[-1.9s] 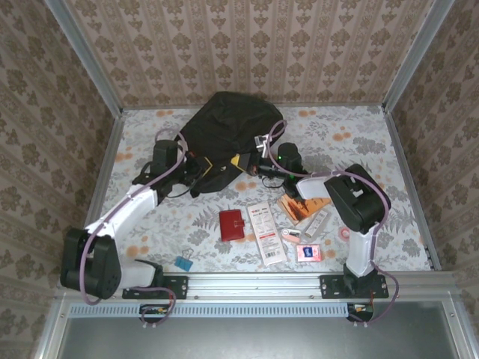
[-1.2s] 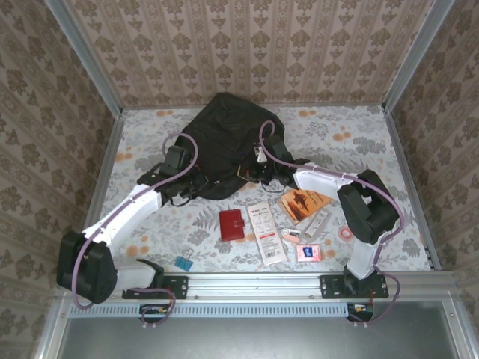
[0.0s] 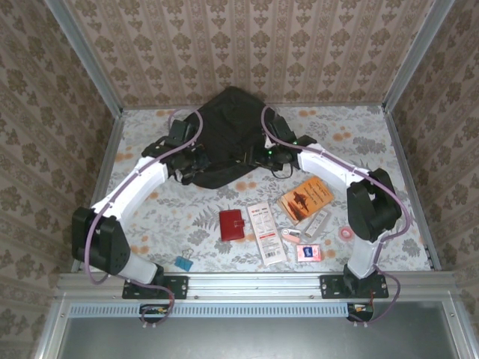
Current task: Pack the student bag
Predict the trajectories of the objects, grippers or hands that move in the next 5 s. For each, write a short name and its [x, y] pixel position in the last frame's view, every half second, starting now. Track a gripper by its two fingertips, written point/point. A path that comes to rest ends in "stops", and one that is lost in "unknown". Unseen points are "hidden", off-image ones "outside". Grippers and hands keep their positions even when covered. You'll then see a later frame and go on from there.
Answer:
black backpack: [229, 137] [236, 138] [236, 138] [237, 139] [240, 140] [238, 137] [226, 138] [231, 137] stops
robot's left gripper: [205, 163]/[205, 163] [216, 164]/[216, 164] [217, 165]/[217, 165] [206, 168]/[207, 168] [195, 168]/[195, 168] [195, 173]/[195, 173] [210, 172]/[210, 172] [224, 162]/[224, 162] [230, 163]/[230, 163] [222, 165]/[222, 165] [207, 166]/[207, 166]
robot's right gripper: [248, 161]/[259, 165] [231, 167]/[241, 176] [229, 175]/[233, 179] [234, 178]/[235, 179] [247, 181]/[248, 181] [256, 166]/[257, 166] [257, 148]/[268, 148] [254, 161]/[265, 171] [239, 164]/[247, 175] [245, 172]/[245, 172] [249, 170]/[249, 170]

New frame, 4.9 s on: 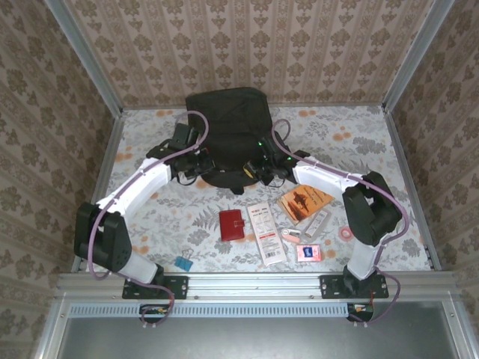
robot's left gripper: [209, 166]/[210, 166] [200, 165]/[200, 165] [188, 152]/[189, 152] [208, 152]/[208, 152] [229, 157]/[229, 157] [229, 157]/[229, 157] [229, 156]/[229, 156] [227, 157]/[227, 157] [212, 154]/[212, 154] [205, 151]/[205, 151] [189, 142]/[190, 142]
robot's right gripper: [248, 170]/[248, 171] [254, 168]/[254, 169] [269, 162]/[269, 163] [247, 156]/[258, 167] [246, 170]/[254, 183] [245, 164]/[250, 176] [248, 163]/[251, 171] [250, 168]/[250, 168] [248, 166]/[248, 166] [251, 165]/[251, 165] [256, 167]/[256, 168]

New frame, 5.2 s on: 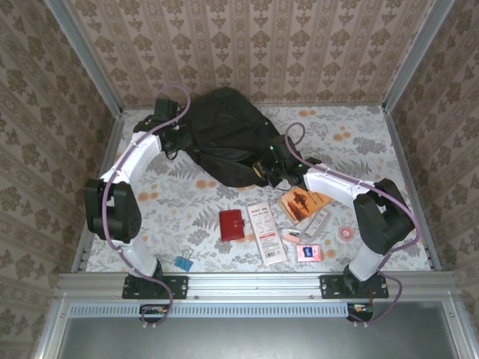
black backpack: [228, 138] [229, 139] [227, 142] [216, 150] [212, 153] [212, 153] [212, 153] [211, 153] [207, 153] [205, 152] [204, 157]
robot's left gripper: [184, 143]/[184, 143] [195, 145]/[195, 145] [209, 158]/[209, 158] [185, 179]/[186, 178] [168, 181]/[181, 173] [210, 143]/[231, 145] [224, 156]/[243, 162] [222, 161]/[240, 165] [234, 164]/[253, 169] [232, 165]/[246, 172] [224, 157]/[225, 158]
robot's right gripper: [257, 169]/[257, 169] [250, 164]/[253, 168] [248, 164]/[251, 168] [248, 165]/[251, 168] [248, 163]/[255, 170] [271, 145]/[280, 153] [267, 146]/[279, 153] [268, 167]/[270, 167] [260, 164]/[260, 165] [257, 162]/[258, 162] [258, 155]/[264, 163]

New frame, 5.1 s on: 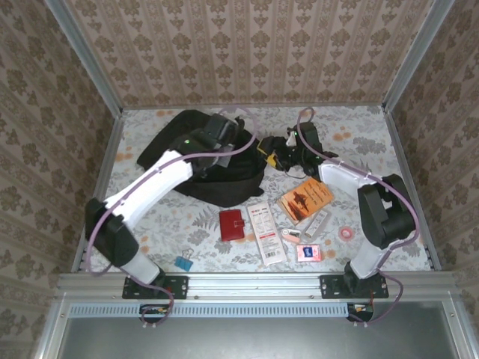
black backpack: [204, 159] [209, 166] [208, 167] [208, 169] [209, 170] [210, 170] [211, 169] [204, 165] [194, 163] stops
robot's left gripper: [218, 148]/[219, 149] [216, 148]/[217, 148] [219, 152]/[220, 153] [216, 153]/[216, 154] [206, 136]/[224, 146] [216, 147]/[230, 155] [220, 145]/[221, 145] [193, 123]/[194, 123] [197, 137]/[198, 137] [194, 142]/[195, 142] [194, 141]/[195, 141]
robot's right gripper: [258, 148]/[265, 158] [248, 120]/[256, 134] [232, 133]/[239, 145] [232, 139]/[233, 140] [227, 139]/[227, 140] [226, 138]/[226, 139] [225, 136]/[227, 140] [249, 113]/[258, 127] [240, 176]/[266, 177] [200, 241]/[214, 231] [178, 258]/[185, 249]

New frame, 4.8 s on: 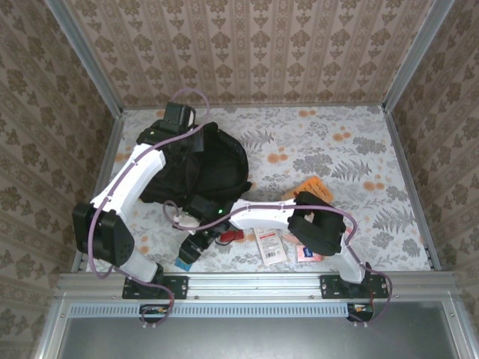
blue binder clip: [184, 261] [184, 261] [202, 220] [220, 171] [219, 159] hidden hidden hidden hidden hidden hidden
robot's left gripper: [195, 142]/[196, 142] [194, 141]/[195, 141] [195, 142]/[196, 142] [206, 139]/[207, 139] [213, 137]/[214, 137] [211, 133]/[212, 133] [200, 134]/[201, 133] [199, 135]/[200, 135] stops
robot's right gripper: [183, 260]/[193, 248] [181, 259]/[184, 255] [201, 226]/[201, 226] [232, 162]/[232, 162] [217, 159]/[218, 159] [194, 152]/[202, 161] [199, 153]/[212, 160] [227, 173]/[242, 176] [234, 232]/[252, 232] [231, 239]/[247, 242] [235, 236]/[238, 237]

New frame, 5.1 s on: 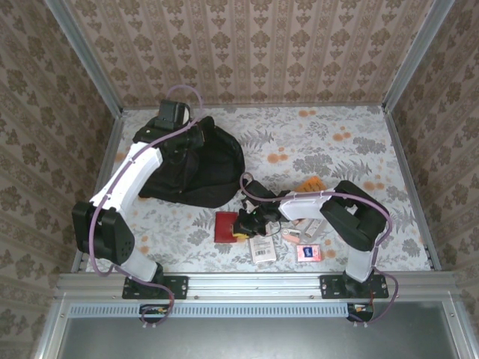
black backpack: [192, 162] [192, 162] [192, 164] [206, 169] [205, 171] [200, 166] [192, 163] stops
red wallet: [227, 227] [236, 218] [249, 197] [252, 159] [239, 162] [219, 157] hidden [197, 158] stops
robot's left gripper: [198, 139]/[199, 138] [199, 139]/[200, 139] [206, 142]/[207, 142] [216, 143]/[217, 143] [212, 142]/[213, 142] [209, 138]/[210, 138] [201, 135]/[202, 135] [197, 136]/[198, 136] [193, 136]/[194, 135] stops
robot's right gripper: [235, 235]/[237, 236] [242, 226]/[242, 226] [258, 207]/[258, 207] [261, 172]/[261, 172] [245, 171]/[245, 171] [214, 163]/[215, 163] [192, 159]/[203, 167] [207, 158]/[222, 162] [249, 193]/[266, 192] [251, 226]/[275, 220] [253, 233]/[278, 227]

